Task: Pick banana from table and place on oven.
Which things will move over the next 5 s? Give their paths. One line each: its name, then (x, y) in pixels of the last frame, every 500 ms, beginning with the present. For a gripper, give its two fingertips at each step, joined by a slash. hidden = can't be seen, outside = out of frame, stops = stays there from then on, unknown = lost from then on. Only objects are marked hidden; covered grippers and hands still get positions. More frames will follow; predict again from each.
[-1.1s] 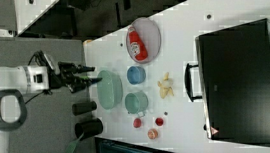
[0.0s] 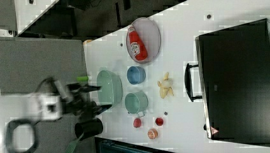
yellow peeled plush banana: (166, 86) (166, 86) (166, 86) (166, 86) (165, 86) (164, 85) (140, 84) (108, 82) (102, 82) (154, 86) (206, 91)
black robot gripper: (101, 87)/(112, 105) (127, 83)/(137, 98) (148, 80)/(157, 93) (154, 82)/(163, 95) (157, 85)/(165, 94) (159, 87)/(166, 93) (137, 87)/(145, 92) (105, 85)/(115, 91) (100, 87)/(110, 93) (150, 93)/(159, 100) (200, 100)/(208, 108)

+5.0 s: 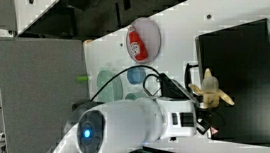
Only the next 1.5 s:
yellow peeled plush banana: (211, 91) (216, 88) (221, 86) (226, 84)
black robot gripper: (204, 101)/(212, 108) (162, 97)/(170, 108) (119, 93)/(129, 109) (82, 90)/(92, 109)

